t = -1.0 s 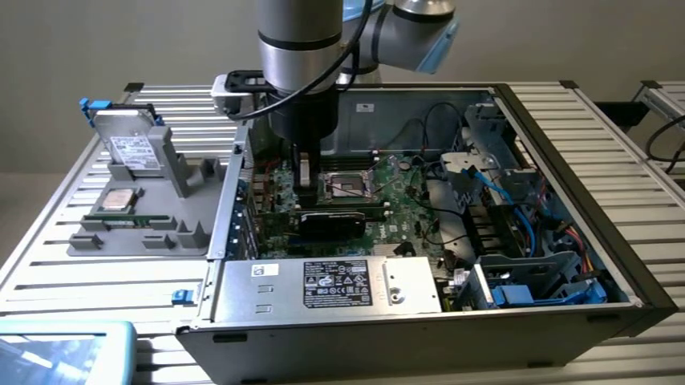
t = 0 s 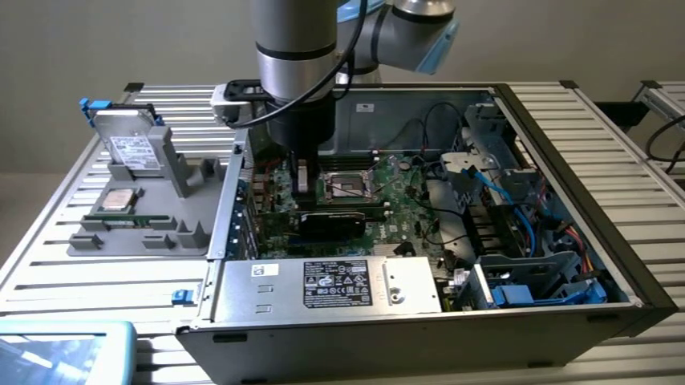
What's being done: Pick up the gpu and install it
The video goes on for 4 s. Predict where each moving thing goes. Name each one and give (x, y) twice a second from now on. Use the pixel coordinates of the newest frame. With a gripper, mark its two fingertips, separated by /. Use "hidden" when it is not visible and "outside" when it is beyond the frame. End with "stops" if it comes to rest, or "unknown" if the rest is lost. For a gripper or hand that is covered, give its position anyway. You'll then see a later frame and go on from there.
gripper: (306, 205)/(306, 206) (305, 208)/(305, 209) (306, 210)/(306, 211) (305, 213)/(305, 213) (309, 207)/(309, 208) (320, 206)/(320, 207) (320, 210)/(320, 211) (320, 212)/(320, 212) (319, 203)/(319, 204)

